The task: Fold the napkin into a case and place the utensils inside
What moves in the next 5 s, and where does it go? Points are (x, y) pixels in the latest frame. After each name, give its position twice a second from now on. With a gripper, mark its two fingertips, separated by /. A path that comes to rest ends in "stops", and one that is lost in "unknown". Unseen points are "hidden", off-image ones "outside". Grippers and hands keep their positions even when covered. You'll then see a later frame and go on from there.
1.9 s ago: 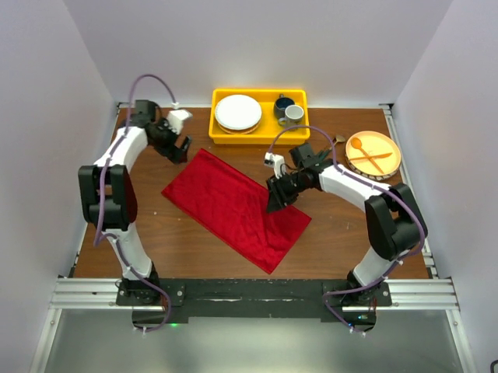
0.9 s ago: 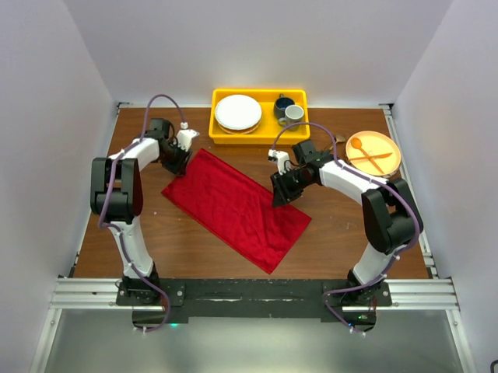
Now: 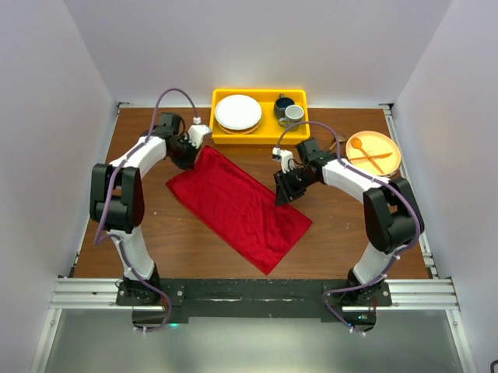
red cloth napkin: (240, 209) (249, 214) (264, 230) (266, 230) (267, 230) (255, 207) (248, 194) stops
robot's left gripper: (193, 167)/(193, 167) (225, 177)/(225, 177) (271, 218)/(271, 218) (280, 235)/(281, 238) (247, 221)/(251, 229) (233, 200)/(238, 205) (223, 184)/(227, 193) (235, 198)/(236, 211) (234, 204)/(234, 215) (234, 206)/(234, 216) (233, 214)/(233, 214)
robot's right gripper: (275, 205)/(280, 202) (284, 200)/(289, 199) (296, 199)/(301, 198) (301, 195)/(309, 193) (293, 204)/(301, 202) (285, 210)/(289, 209) (274, 191)/(283, 191) (276, 192)/(282, 193) (281, 196)/(281, 196) stops

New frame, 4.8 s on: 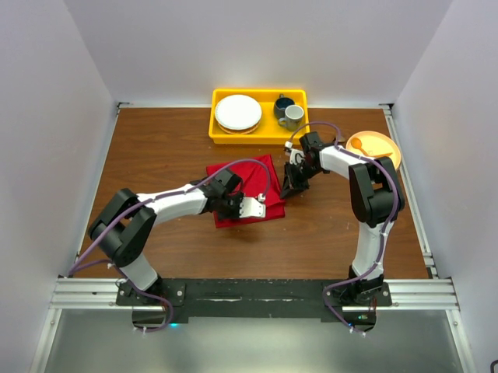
robot's left gripper: (233, 213)/(233, 215) (232, 211)/(232, 211) (232, 209)/(231, 218) (230, 213)/(230, 215) (229, 211)/(228, 214) (228, 210)/(228, 210) (226, 208)/(226, 208) (224, 212)/(224, 212) (224, 217)/(224, 217) (222, 224)/(222, 224) (227, 217)/(227, 217)
robot's right gripper: (281, 198)/(281, 198) (280, 198)/(280, 198) (280, 198)/(280, 198) (279, 197)/(279, 197) (278, 195)/(278, 195) (278, 194)/(278, 194) (277, 194)/(277, 194) (274, 201)/(274, 201) (276, 214)/(276, 214) (272, 215)/(273, 215) (270, 195)/(277, 195)

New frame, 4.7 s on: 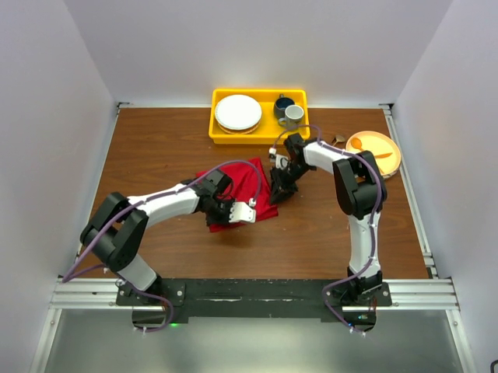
robot's left gripper: (224, 222)/(224, 222) (227, 217)/(227, 217) (226, 217)/(226, 217) (226, 217)/(226, 217) (226, 217)/(226, 217) (228, 215)/(228, 215) (224, 226)/(224, 226) (224, 222)/(224, 230) (208, 176)/(218, 192) (209, 177)/(213, 184) (229, 199)/(231, 213)
robot's right gripper: (271, 204)/(273, 204) (271, 196)/(276, 196) (273, 195)/(274, 195) (274, 200)/(276, 200) (276, 210)/(276, 210) (276, 214)/(276, 214) (276, 210)/(276, 210) (278, 219)/(278, 219) (276, 195)/(280, 194) (273, 183)/(279, 182) (277, 201)/(284, 202)

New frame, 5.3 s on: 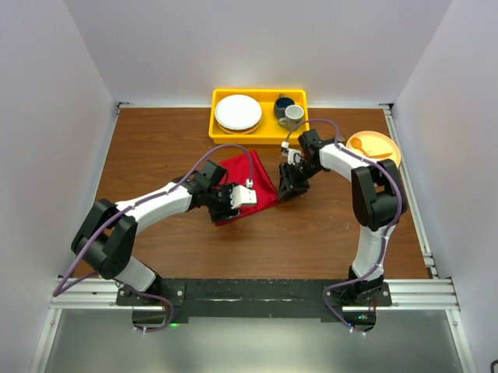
robot's left gripper: (228, 204)/(230, 219) (225, 209)/(226, 222) (223, 216)/(224, 220) (223, 217)/(223, 217) (225, 211)/(225, 211) (224, 212)/(224, 220) (224, 215)/(224, 220) stops

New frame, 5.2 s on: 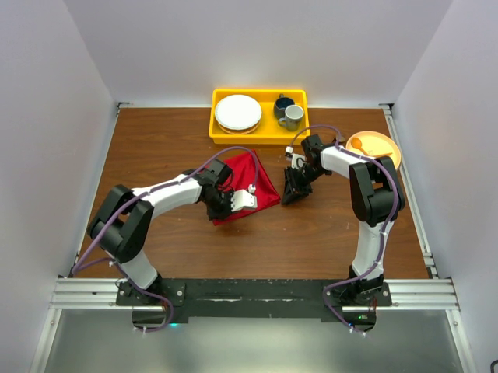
robot's right gripper: (283, 203)/(287, 203) (283, 203)/(287, 203) (283, 203)/(287, 203) (283, 203)/(287, 203) (283, 202)/(287, 203) (283, 202)/(286, 202) (283, 201)/(286, 202) (278, 203)/(280, 204) (275, 203)/(279, 204) stops

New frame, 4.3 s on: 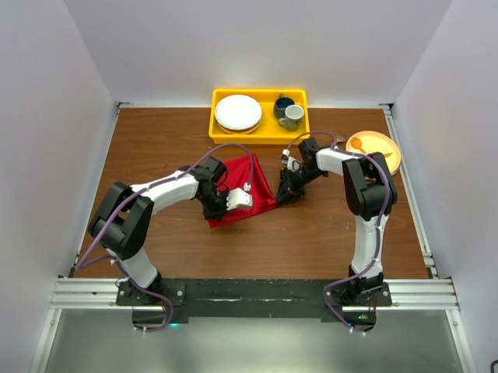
red cloth napkin: (235, 190) (235, 190) (235, 190) (235, 190) (239, 192) (243, 194) (243, 194) (240, 199) (236, 205) stops
robot's left gripper: (220, 219)/(220, 219) (219, 219)/(219, 219) (219, 219)/(219, 219) (218, 220)/(218, 220) (220, 212)/(219, 225) (211, 163)/(225, 175) (225, 164)/(237, 160) (218, 176)/(228, 167) (206, 190)/(216, 180) (231, 178)/(241, 173) (255, 182)/(265, 173)
robot's right gripper: (275, 204)/(277, 205) (275, 206)/(275, 206) (275, 206)/(275, 206) (276, 206)/(276, 206) (280, 209)/(280, 209) (282, 191)/(297, 190) (251, 184)/(264, 187) (257, 193)/(267, 201) (249, 203)/(259, 205) (251, 204)/(263, 205) (255, 212)/(266, 216)

